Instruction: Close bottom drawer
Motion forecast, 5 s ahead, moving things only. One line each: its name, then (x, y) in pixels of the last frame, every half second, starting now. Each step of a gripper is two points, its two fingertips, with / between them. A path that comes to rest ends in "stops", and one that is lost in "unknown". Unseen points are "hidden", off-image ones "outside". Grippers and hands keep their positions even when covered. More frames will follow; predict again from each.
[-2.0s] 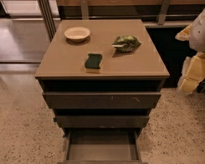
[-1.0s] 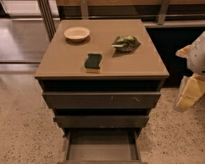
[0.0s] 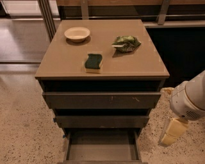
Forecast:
robot gripper with yellow fingers: (162, 90)/(162, 144) (155, 102)/(155, 156) (148, 110)/(148, 163) (140, 118)/(141, 163) (133, 129)/(134, 163) (130, 131)/(131, 163) (127, 133)/(129, 163) (123, 140)/(125, 163) (120, 145)/(122, 163) (118, 150)/(121, 163) (118, 154)/(120, 163)

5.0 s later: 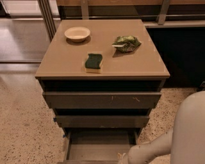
robot gripper with yellow fingers: (118, 154)/(120, 163) (116, 158)/(118, 163) (118, 161)/(119, 163) (117, 163)/(119, 163) stops

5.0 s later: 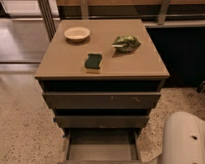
grey drawer: (102, 147) (102, 147) (102, 147) (102, 146) (102, 145) (102, 144) (102, 141) (102, 138) (102, 136) (102, 134) (102, 131)
robot gripper with yellow fingers: (117, 163)/(118, 163) (115, 163)/(115, 163) (113, 163)/(113, 163) (113, 163)/(113, 163) (113, 162)/(113, 163) (113, 160)/(112, 163) (111, 155)/(111, 159) (111, 152)/(111, 156) (112, 148)/(111, 152) (112, 144)/(112, 147) (113, 139)/(112, 143)

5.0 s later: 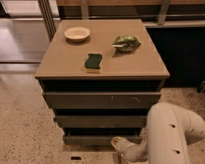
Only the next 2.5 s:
robot gripper with yellow fingers: (113, 139)/(112, 143) (120, 135)/(120, 138) (129, 132)/(128, 135) (142, 131)/(141, 134) (161, 135)/(159, 137) (180, 138)/(177, 140)

